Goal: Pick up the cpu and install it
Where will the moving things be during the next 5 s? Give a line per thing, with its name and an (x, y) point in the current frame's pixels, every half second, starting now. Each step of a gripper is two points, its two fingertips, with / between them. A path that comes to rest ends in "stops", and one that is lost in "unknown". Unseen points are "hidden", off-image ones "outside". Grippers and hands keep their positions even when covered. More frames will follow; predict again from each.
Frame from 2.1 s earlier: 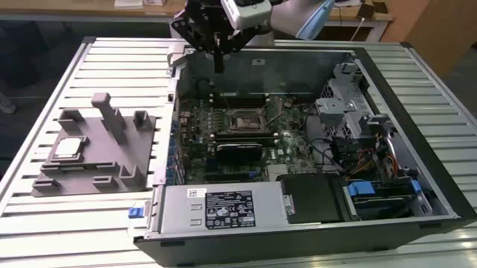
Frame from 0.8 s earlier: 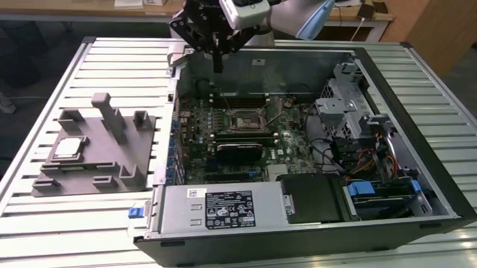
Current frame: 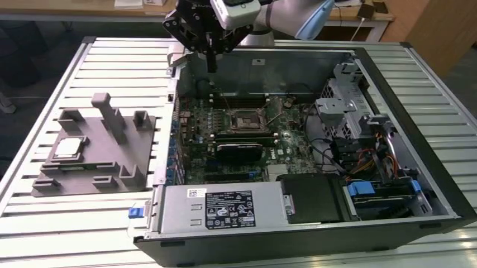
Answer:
gripper: (214, 76)/(214, 76) (209, 76)/(209, 76) (204, 76)/(204, 76) (200, 76)/(200, 76) (197, 75)/(196, 75) (193, 75)/(193, 75) (189, 75)/(189, 75) (185, 75)/(184, 75) (180, 75)/(180, 75) (175, 75)/(175, 75) (170, 75)/(169, 75)

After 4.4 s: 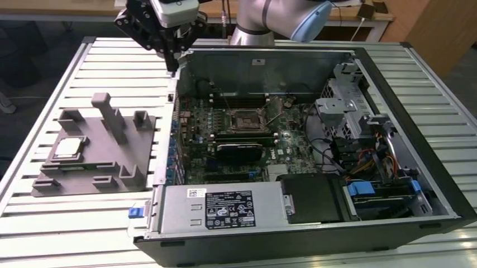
gripper: (176, 75)/(176, 75) (171, 75)/(170, 75) (165, 74)/(164, 74) (159, 74)/(159, 74) (153, 74)/(153, 74) (148, 75)/(147, 75) (143, 75)/(142, 75) (137, 76)/(136, 76) (132, 77)/(131, 77) (127, 78)/(127, 78) (122, 79)/(121, 79)

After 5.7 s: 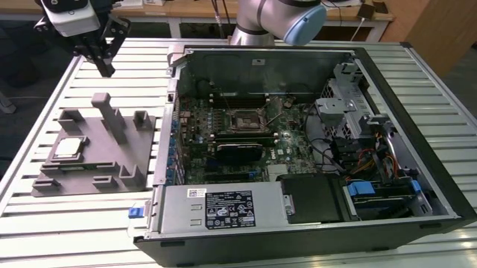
gripper: (115, 80)/(115, 80) (110, 81)/(110, 81) (106, 82)/(106, 82) (102, 83)/(102, 83) (97, 84)/(97, 84) (92, 85)/(92, 85) (87, 86)/(87, 86) (83, 87)/(83, 87) (81, 90)/(80, 90) (78, 92)/(78, 92) (77, 95)/(76, 95)

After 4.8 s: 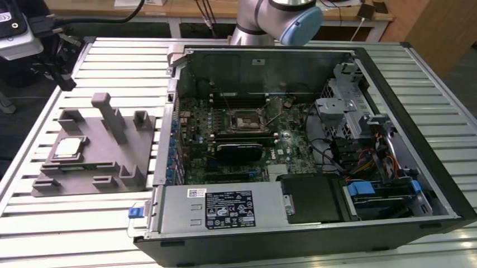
gripper: (77, 94)/(77, 94) (76, 97)/(76, 97) (75, 100)/(75, 100) (74, 103)/(73, 103) (73, 105)/(73, 105) (73, 108)/(73, 108) (73, 111)/(72, 111) stops

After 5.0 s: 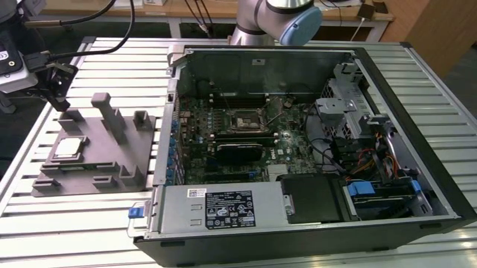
gripper: (71, 114)/(71, 114) (69, 115)/(68, 115) (66, 117)/(66, 117) (65, 119)/(65, 119) (65, 122)/(65, 122) (65, 124)/(65, 124) (65, 125)/(65, 125) (65, 126)/(65, 126) (66, 128)/(66, 128) (67, 130)/(67, 130) (67, 133)/(67, 133)

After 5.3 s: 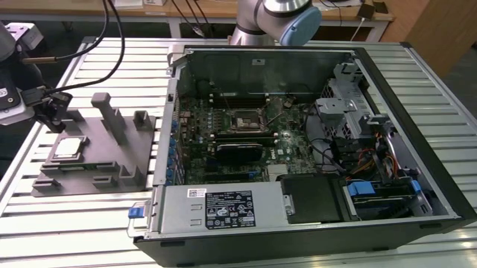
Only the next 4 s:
gripper: (67, 135)/(67, 135) (68, 137)/(68, 137) (68, 139)/(68, 139) (69, 141)/(69, 141) (71, 145)/(70, 144) (72, 146)/(72, 146) stops

